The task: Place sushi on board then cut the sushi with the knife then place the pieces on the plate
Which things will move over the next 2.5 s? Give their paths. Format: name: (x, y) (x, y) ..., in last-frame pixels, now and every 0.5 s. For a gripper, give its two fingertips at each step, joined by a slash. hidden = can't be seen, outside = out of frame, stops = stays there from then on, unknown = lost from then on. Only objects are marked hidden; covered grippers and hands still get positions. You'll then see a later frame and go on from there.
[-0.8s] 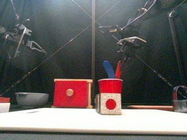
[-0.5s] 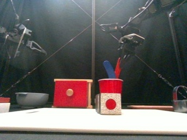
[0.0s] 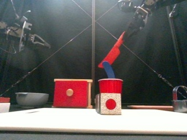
red plastic knife: (113, 53) (100, 45) (87, 37) (84, 39) (83, 38) (82, 39)
robot's left gripper: (45, 47)/(45, 47) (56, 41)/(53, 31) (63, 50)/(62, 41) (63, 46)/(60, 39) (62, 46)/(60, 41) (62, 48)/(59, 40)
robot's right gripper: (122, 40)/(122, 41) (119, 33)/(119, 35) (112, 26)/(111, 28) (108, 29)/(108, 30) (107, 27)/(107, 29) (107, 28)/(107, 30)

